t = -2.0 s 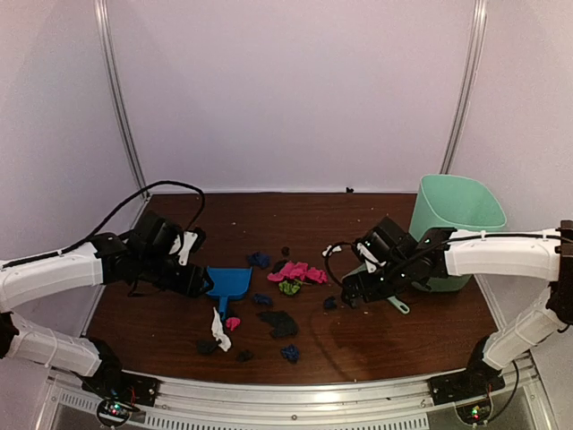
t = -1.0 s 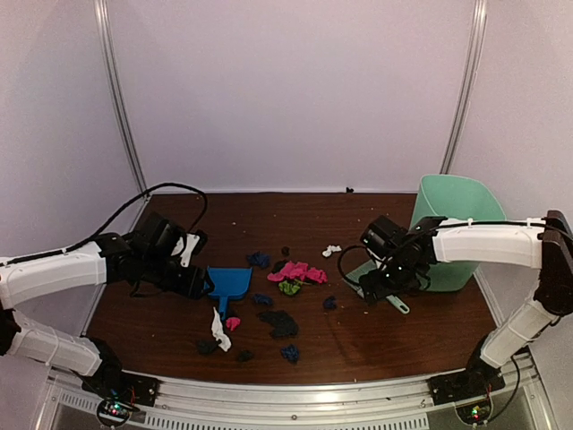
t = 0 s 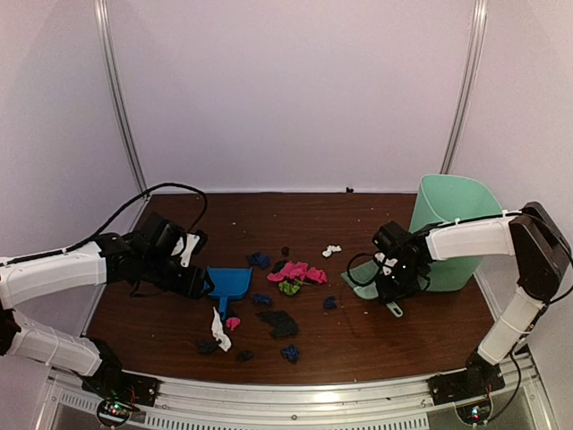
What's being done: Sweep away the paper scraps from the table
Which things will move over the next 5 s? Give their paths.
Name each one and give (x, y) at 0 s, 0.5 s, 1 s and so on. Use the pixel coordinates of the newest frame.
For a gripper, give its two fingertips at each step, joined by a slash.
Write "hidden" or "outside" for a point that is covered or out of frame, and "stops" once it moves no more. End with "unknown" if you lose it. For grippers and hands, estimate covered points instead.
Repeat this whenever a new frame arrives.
mint green hand brush: (369, 285) (366, 286) (360, 285) (353, 268) (350, 258) (342, 210) (329, 182) (303, 166) (294, 174) stops
robot's left gripper: (196, 283)/(213, 288) (196, 283)/(213, 288) (196, 282)/(213, 288) (192, 277)/(210, 282) (190, 274)/(208, 279) (204, 252)/(220, 254) (223, 208)/(238, 207) (247, 188)/(261, 185) (271, 195)/(283, 193) (274, 191)/(281, 190) (276, 189)/(279, 188)
robot's right gripper: (380, 302)/(391, 299) (377, 303)/(384, 302) (369, 302)/(375, 301) (359, 285)/(366, 285) (357, 276)/(363, 277) (343, 229)/(349, 232) (321, 194)/(325, 201) (291, 180)/(294, 188) (282, 186)/(284, 194) stops

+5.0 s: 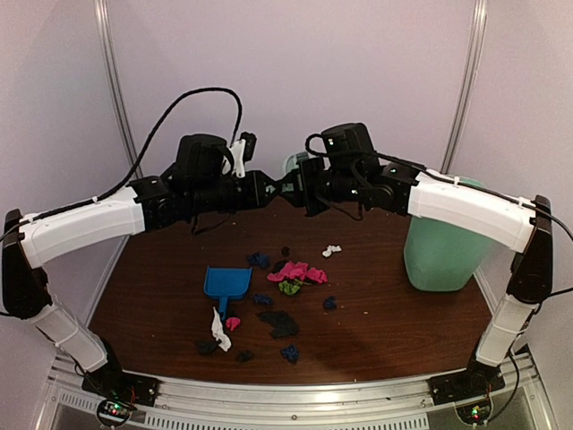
mint green hand brush: (294, 173) (295, 173) (272, 175) (228, 182) (196, 220) (195, 252) (196, 265) (193, 266) (190, 265) (184, 233) (177, 212)
blue dustpan: (227, 287) (227, 287) (227, 287) (227, 287) (227, 287) (227, 287) (227, 287) (225, 287) (218, 287) (213, 251) (286, 244)
small pink paper scrap: (233, 323) (233, 323) (233, 323) (233, 323) (233, 323) (233, 323) (233, 323) (233, 323) (253, 325) (260, 325) (260, 325)
small black paper scrap: (231, 314) (231, 314) (231, 314) (231, 314) (231, 314) (231, 314) (231, 314) (231, 314) (244, 317) stops
robot's left gripper: (276, 189)/(279, 188) (278, 188)/(278, 188) (269, 192)/(269, 192) (211, 192)/(211, 192) (179, 227)/(179, 227) (179, 259)/(179, 259) (185, 272)/(185, 272) (182, 270)/(182, 270) (177, 269)/(177, 269) (168, 245)/(168, 245) (160, 220)/(160, 220)
robot's right gripper: (279, 182)/(281, 191) (280, 182)/(282, 191) (284, 186)/(288, 198) (285, 175)/(309, 196) (249, 240)/(284, 239) (234, 291)/(265, 282) (237, 286)/(259, 283) (240, 286)/(255, 286) (240, 284)/(240, 284) (230, 251)/(230, 251) (304, 231)/(304, 231)

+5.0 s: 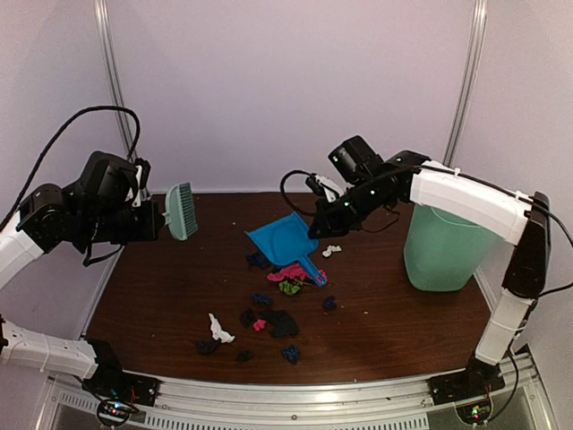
mint green hand brush: (177, 212) (200, 215) (211, 223) (210, 227) (205, 219) (200, 210) (205, 219) (206, 229) (205, 237) stops
blue dustpan: (286, 244) (348, 322) (343, 343) (341, 351) stops
robot's left gripper: (161, 220)/(161, 220) (185, 221)/(185, 221) (195, 228)/(195, 228) (193, 233)/(193, 233) (193, 232)/(193, 232) (185, 222)/(185, 222) (191, 222)/(191, 222) (186, 244)/(186, 244) stops
robot's right gripper: (310, 236)/(310, 236) (370, 307)/(370, 307) (361, 329)/(361, 329) (356, 335)/(360, 332) (334, 313)/(352, 299) (344, 245)/(378, 235) (377, 298)/(407, 291) (382, 364)/(407, 348) (366, 380)/(384, 362) (365, 374)/(378, 360) (361, 375)/(370, 366)

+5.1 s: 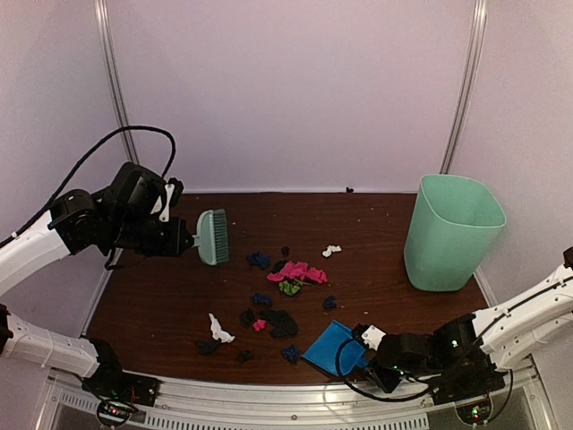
mint green hand brush: (208, 237) (210, 238) (211, 239) (212, 239) (209, 238) (207, 246) (208, 265) (220, 286) (236, 295) (246, 300) (255, 307)
blue dustpan: (339, 350) (327, 343) (320, 341) (321, 340) (323, 336) (335, 324) (349, 344) (334, 352) (319, 349) (300, 346) (291, 342)
small pink paper scrap: (260, 325) (260, 325) (260, 325) (260, 325) (260, 325) (260, 325) (260, 325) (260, 325) (260, 325) (264, 329) (270, 333)
small black paper scrap: (248, 318) (248, 318) (248, 318) (248, 318) (248, 318) (248, 318) (248, 318) (248, 318) (248, 318) (256, 323) (262, 328)
round dark blue paper scrap: (290, 354) (290, 354) (288, 356) (288, 356) (288, 356) (288, 356) (288, 356) (286, 355) (274, 349) (265, 345) (262, 343)
oblong dark blue paper scrap: (262, 299) (262, 299) (262, 299) (262, 299) (262, 299) (262, 299) (262, 299) (263, 299) (265, 299) (276, 300) (285, 302)
robot's left gripper: (190, 241)/(190, 241) (191, 242)/(191, 242) (192, 242)/(192, 242) (192, 243)/(192, 243) (188, 242)/(188, 242) (186, 247)/(186, 247) (191, 266)/(191, 266) (205, 285)/(205, 285) (221, 289)/(221, 289) (229, 294)/(229, 294) (236, 299)/(236, 299)
robot's right gripper: (362, 374)/(368, 367) (347, 364)/(352, 359) (330, 364)/(346, 352) (335, 365)/(346, 357) (338, 360)/(343, 357) (354, 345)/(359, 342) (370, 366)/(375, 362) (353, 372)/(357, 367) (340, 364)/(344, 360) (323, 358)/(327, 353) (315, 354)/(319, 350)

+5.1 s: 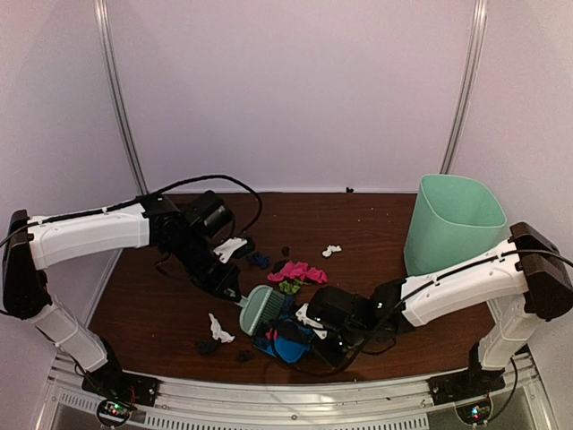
mint green hand brush: (258, 308) (260, 305) (243, 290) (236, 288) (255, 305) (267, 298) (261, 264) (235, 237) (219, 236) (211, 240) (216, 241)
blue dustpan: (288, 341) (287, 339) (288, 339) (291, 339) (293, 340) (297, 332) (305, 314) (315, 283) (341, 228) (376, 174) (415, 160)
small pink paper scrap: (271, 334) (279, 332) (283, 333) (285, 336) (288, 336) (293, 330) (301, 313) (309, 282) (336, 225) (371, 169) (415, 154)
large black paper scrap: (290, 330) (294, 326) (296, 327) (297, 329) (300, 330) (306, 324) (313, 311) (321, 281) (347, 224) (381, 169) (423, 157)
small black paper scrap: (264, 330) (274, 333) (276, 334) (277, 335) (280, 336) (287, 331) (301, 321) (312, 291) (340, 232) (375, 174) (419, 158)
round dark blue paper scrap: (261, 342) (271, 344) (276, 346) (279, 347) (281, 347) (286, 340) (295, 325) (303, 295) (329, 234) (364, 172) (408, 153)
robot's left gripper: (238, 300)/(238, 300) (238, 296)/(238, 296) (221, 272)/(221, 272) (212, 287)/(212, 287) (244, 295)/(244, 295) (248, 295)/(248, 295) (237, 263)/(237, 263) (216, 230)/(216, 230) (192, 240)/(192, 240) (193, 238)/(193, 238) (198, 239)/(198, 239)
robot's right gripper: (312, 354)/(316, 349) (308, 352)/(312, 348) (310, 353)/(313, 350) (313, 356)/(317, 352) (314, 353)/(318, 349) (317, 351)/(321, 347) (326, 338)/(331, 334) (333, 316)/(338, 313) (358, 246)/(363, 245) (384, 194)/(389, 195) (421, 176)/(426, 179)

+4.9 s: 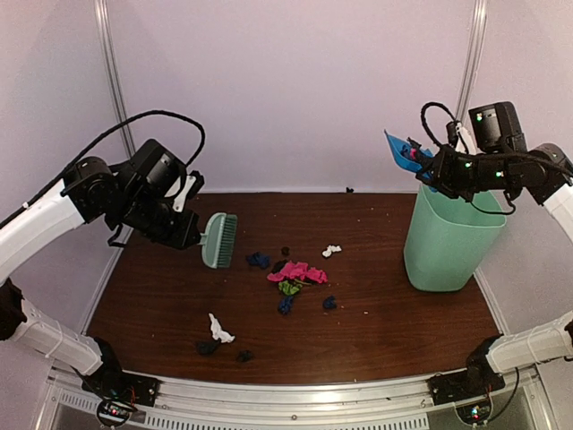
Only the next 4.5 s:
mint green hand brush: (215, 240) (223, 245) (226, 246) (227, 243) (230, 243) (254, 241) (303, 232) (334, 234) (319, 257) (294, 270)
blue dustpan: (414, 159) (427, 167) (434, 169) (444, 163) (454, 160) (449, 154) (412, 150) (377, 174) (372, 203) (370, 228)
small pink paper scrap: (412, 152) (433, 164) (441, 173) (444, 195) (446, 209) hidden hidden hidden hidden hidden
large black paper scrap: (421, 155) (439, 167) (446, 176) (448, 192) (449, 202) hidden hidden hidden hidden hidden
small black paper scrap: (416, 157) (436, 168) (443, 176) (449, 196) (453, 209) hidden hidden hidden hidden hidden
round dark blue paper scrap: (406, 152) (428, 161) (435, 169) (438, 191) (440, 205) hidden hidden hidden hidden hidden
large pink paper scrap: (298, 273) (298, 273) (298, 273) (298, 273) (298, 273) (298, 273) (298, 273) (298, 273) (292, 274) (281, 277)
robot's left gripper: (197, 239)/(197, 239) (204, 242)/(204, 242) (207, 244)/(207, 244) (206, 241)/(206, 241) (208, 239)/(208, 239) (229, 241)/(229, 241) (287, 219)/(287, 219) (318, 232)/(318, 232) (305, 256)/(305, 256) (260, 262)/(260, 262)
robot's right gripper: (419, 175)/(424, 178) (434, 182)/(438, 187) (439, 184)/(442, 190) (443, 173)/(444, 179) (457, 165)/(454, 172) (458, 159)/(455, 166) (404, 159)/(406, 166) (383, 186)/(387, 191) (382, 215)/(387, 218) (380, 248)/(385, 250)

